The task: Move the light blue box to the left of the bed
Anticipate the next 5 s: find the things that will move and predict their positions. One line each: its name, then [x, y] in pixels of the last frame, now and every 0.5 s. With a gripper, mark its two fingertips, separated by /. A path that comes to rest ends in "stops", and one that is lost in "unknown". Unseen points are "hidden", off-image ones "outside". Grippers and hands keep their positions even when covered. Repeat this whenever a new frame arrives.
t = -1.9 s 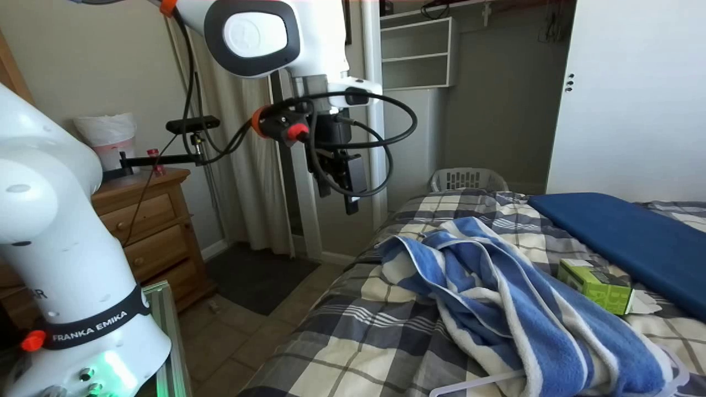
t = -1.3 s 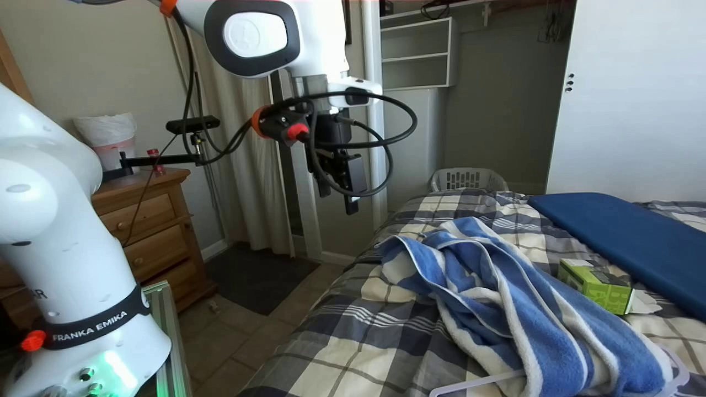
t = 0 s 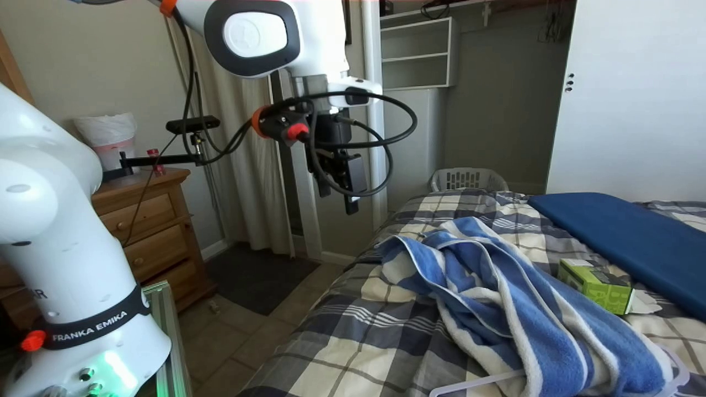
gripper: [353, 213]/[328, 197] [353, 213]/[328, 197] [354, 213]/[329, 197] [412, 226]/[379, 206] [486, 256]/[440, 229] [545, 315]/[489, 278] [552, 316]/[496, 279] [661, 380]/[578, 333] outside outside outside

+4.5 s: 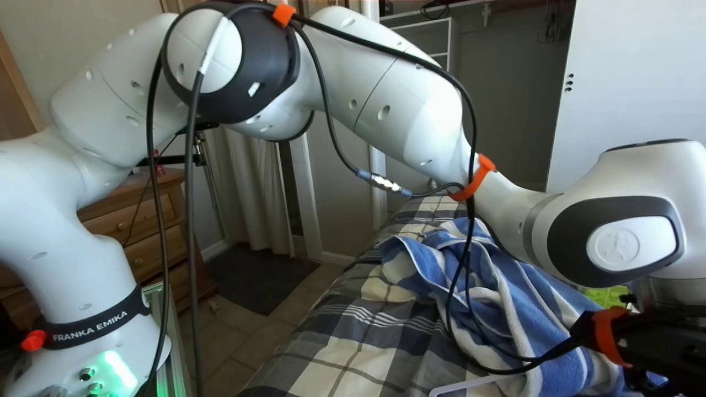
light blue tissue box: hidden hidden hidden hidden hidden hidden hidden hidden hidden [686, 210] [619, 180]
gripper: outside outside outside outside outside outside outside outside outside outside [574, 172]/[571, 173]

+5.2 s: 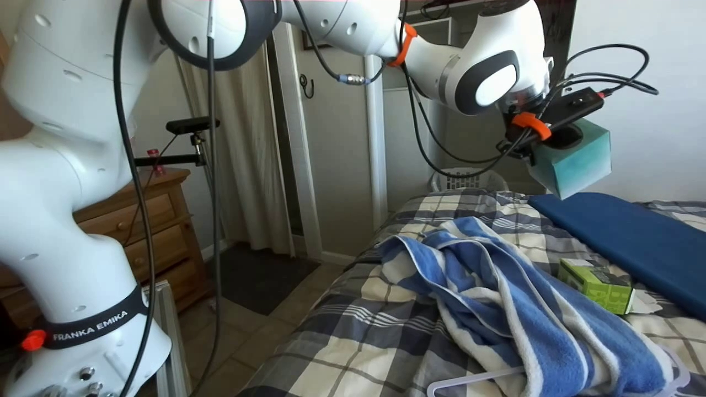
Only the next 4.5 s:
light blue tissue box: [569, 158] [565, 158] [550, 149] [540, 157] [538, 171] [537, 195] [534, 232] stops
gripper: [536, 163]/[534, 164] [533, 164]/[531, 165] [524, 156]/[522, 158] [516, 161]/[514, 162] [514, 180]/[512, 181] [525, 180]/[516, 186] [540, 171]/[516, 187] [521, 164]/[496, 181] [514, 174]/[493, 188] [507, 183]/[483, 194]

